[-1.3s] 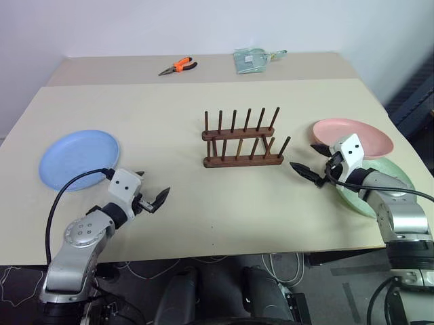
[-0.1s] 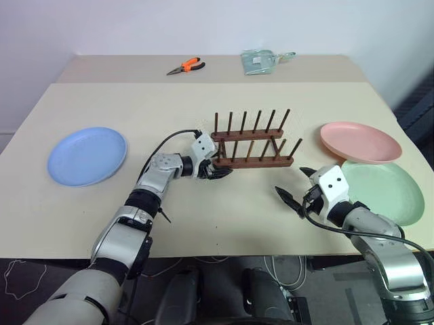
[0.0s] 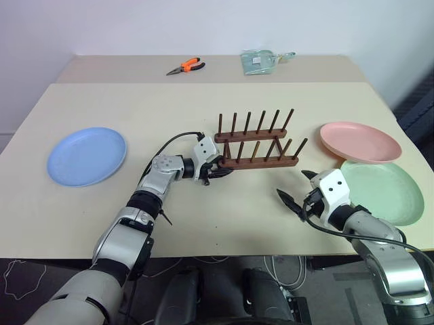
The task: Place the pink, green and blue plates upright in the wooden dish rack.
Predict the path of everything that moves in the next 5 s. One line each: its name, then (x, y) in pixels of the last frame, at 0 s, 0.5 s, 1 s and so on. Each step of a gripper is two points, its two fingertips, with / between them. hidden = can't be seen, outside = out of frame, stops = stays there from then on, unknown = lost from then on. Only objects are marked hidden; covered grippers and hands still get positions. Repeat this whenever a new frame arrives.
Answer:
wooden dish rack: (258, 144) (255, 151) (253, 157) (249, 155) (247, 149) (245, 143) stops
pink plate: (361, 142) (360, 143) (359, 143) (355, 144) (354, 142) (352, 140) (341, 91) (309, 75) (292, 102) (290, 118) (289, 118)
left gripper: (226, 156)/(234, 170) (226, 169)/(232, 180) (226, 183)/(230, 190) (227, 181)/(229, 186) (228, 181)/(231, 185) (230, 180)/(234, 185) (229, 181)/(232, 185) (223, 176)/(226, 180) (220, 173)/(223, 178) (222, 176)/(225, 180) (226, 178)/(229, 183)
right gripper: (276, 189)/(301, 171) (277, 187)/(295, 174) (278, 185)/(289, 178) (276, 176)/(282, 174) (308, 167)/(313, 165) (340, 159)/(345, 155) (331, 121)/(342, 119) (298, 106)/(312, 104) (287, 118)/(305, 111) (303, 150)/(324, 137) (336, 186)/(349, 177)

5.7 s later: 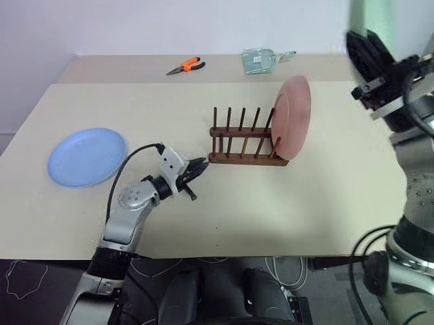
wooden dish rack: (249, 141) (244, 140) (243, 140) (243, 140) (243, 140) (244, 140) (245, 140) (243, 140) (241, 140) stops
pink plate: (291, 118) (285, 116) (283, 116) (283, 116) (283, 116) (284, 117) (285, 117) (283, 116) (282, 116) stops
green plate: (372, 24) (247, 77) (249, 105) (250, 113) (251, 116) (252, 116) (253, 116) (251, 115) (249, 115) stops
blue plate: (87, 157) (81, 160) (80, 161) (79, 161) (82, 160) (88, 156) (94, 152) (139, 103) (169, 74) (180, 70) (194, 89)
left gripper: (205, 158)/(209, 162) (184, 150)/(189, 154) (187, 153)/(191, 156) (178, 149)/(191, 158) (145, 145)/(167, 158) (104, 156)/(117, 165) (64, 167)/(67, 171) (99, 104)/(104, 104) (98, 63)/(112, 58) (13, 53)/(58, 44) (75, 96)/(111, 95)
right gripper: (348, 30)/(368, 29) (243, 64)/(257, 66) (239, 77)/(254, 80) (229, 77)/(255, 69) (216, 93)/(245, 64) (200, 126)/(219, 92) (184, 158)/(193, 119) (178, 138)/(180, 120) (175, 124)/(174, 118) (181, 116)/(182, 109) (185, 108)/(196, 103)

